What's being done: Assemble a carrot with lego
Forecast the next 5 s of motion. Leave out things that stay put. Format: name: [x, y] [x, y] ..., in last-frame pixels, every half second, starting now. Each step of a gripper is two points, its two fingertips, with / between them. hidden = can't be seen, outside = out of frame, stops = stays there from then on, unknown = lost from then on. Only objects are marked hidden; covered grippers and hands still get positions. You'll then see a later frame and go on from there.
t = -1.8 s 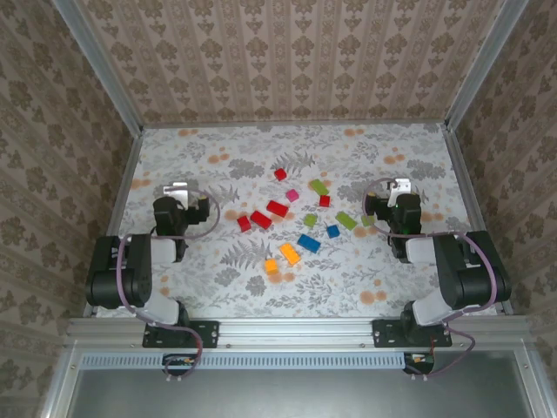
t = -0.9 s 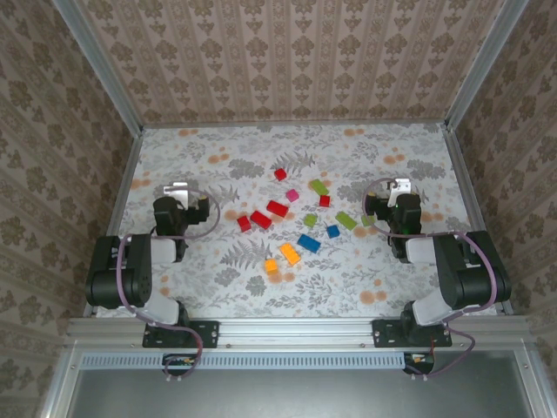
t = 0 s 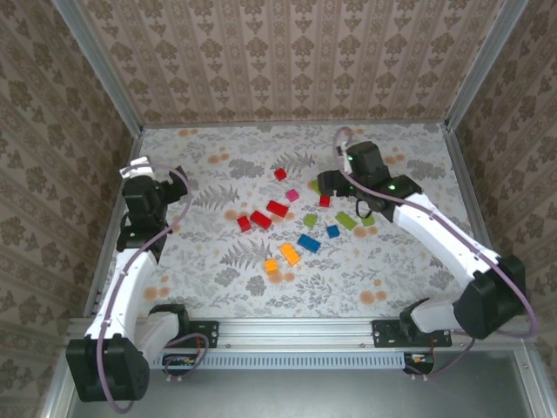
long red brick: [260, 219] [260, 219] [260, 219] [260, 219] [261, 219] [266, 220] [278, 224] hidden hidden hidden hidden
robot's left gripper: [143, 181]/[175, 169] [161, 189]/[189, 177] [153, 204]/[178, 187] [153, 205]/[178, 188] [154, 206]/[178, 188] stops
robot's right gripper: [320, 181]/[346, 176] [277, 221]/[298, 209] [259, 223]/[275, 210] [256, 223]/[270, 211] [255, 227]/[266, 216] [256, 225]/[264, 218] [277, 233]/[285, 227] [268, 260]/[277, 256] [261, 263]/[270, 259] [263, 259]/[273, 255] [263, 268]/[273, 264]

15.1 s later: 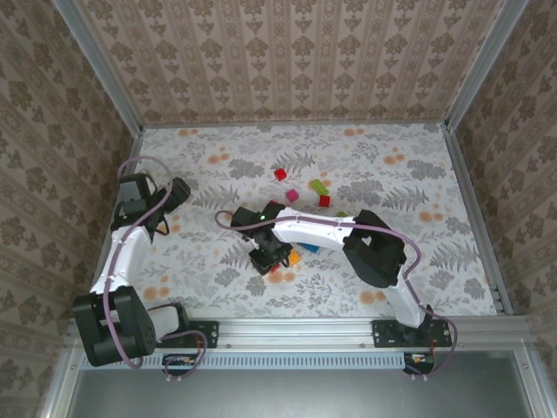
long orange brick: [290, 253] [290, 253] [290, 253] [290, 253] [290, 253] [290, 244] [279, 251] [273, 255] [272, 256] stops
robot's right gripper: [263, 273]/[274, 264] [259, 263]/[276, 250] [281, 257]/[297, 246] [281, 259]/[295, 251] [282, 259]/[292, 253] [281, 248]/[289, 242] [267, 257]/[276, 251] [263, 258]/[271, 251] [265, 262]/[273, 255] stops

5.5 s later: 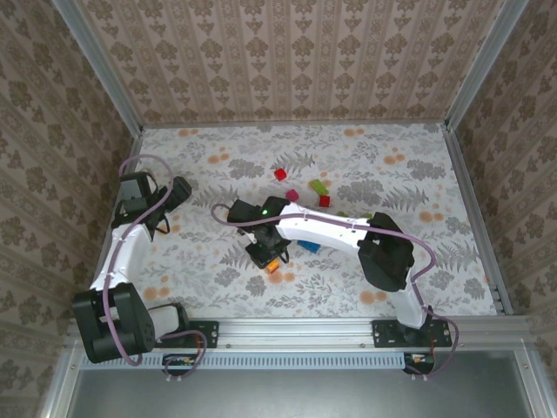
long red brick: [269, 263] [269, 263] [269, 263] [270, 262] [279, 258] stops
long orange brick: [269, 259] [268, 259] [268, 259] [270, 258] [279, 254] stops
robot's left gripper: [162, 203]/[184, 185] [162, 203]/[184, 185] [162, 203]/[184, 185] [162, 203]/[184, 185] [162, 203]/[184, 185] [163, 203]/[185, 185] [163, 203]/[186, 186] [164, 203]/[186, 186] [166, 203]/[188, 185] [174, 197]/[194, 184] [220, 199]/[243, 200]
robot's right gripper: [260, 266]/[268, 259] [261, 267]/[269, 260] [262, 268]/[269, 261] [262, 265]/[269, 258] [273, 259]/[281, 252] [275, 263]/[288, 252] [273, 246]/[292, 232] [310, 225]/[330, 217] [318, 241]/[336, 235] [321, 238]/[331, 234] [311, 231]/[321, 226]

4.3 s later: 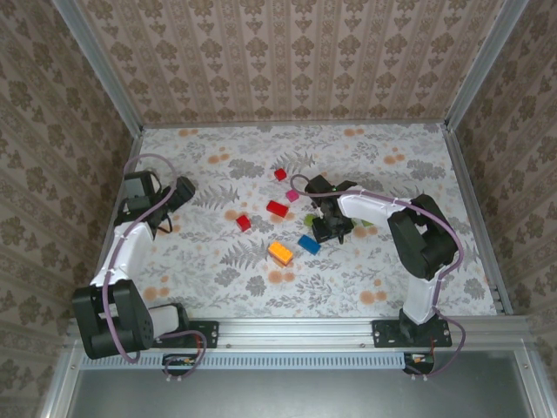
long red brick: [280, 257] [280, 257] [280, 257] [280, 257] [280, 257] [280, 257] [280, 257] [280, 257] [281, 257] [281, 255] [281, 244]
long orange brick: [280, 253] [280, 253] [280, 253] [280, 253] [280, 253] [281, 253] [281, 253] [281, 253] [282, 253] [282, 251] [282, 240]
robot's left gripper: [166, 203]/[188, 186] [206, 192]/[228, 188] [221, 222]/[245, 225] [222, 243]/[246, 250] [221, 245]/[244, 252] stops
robot's right gripper: [319, 239]/[333, 235] [322, 232]/[332, 228] [296, 237]/[304, 230] [285, 247]/[293, 239] [282, 252]/[289, 245] [279, 257]/[286, 249] [277, 256]/[284, 249] [276, 257]/[283, 250] [276, 258]/[283, 251] [277, 257]/[283, 250] [277, 238]/[285, 232]

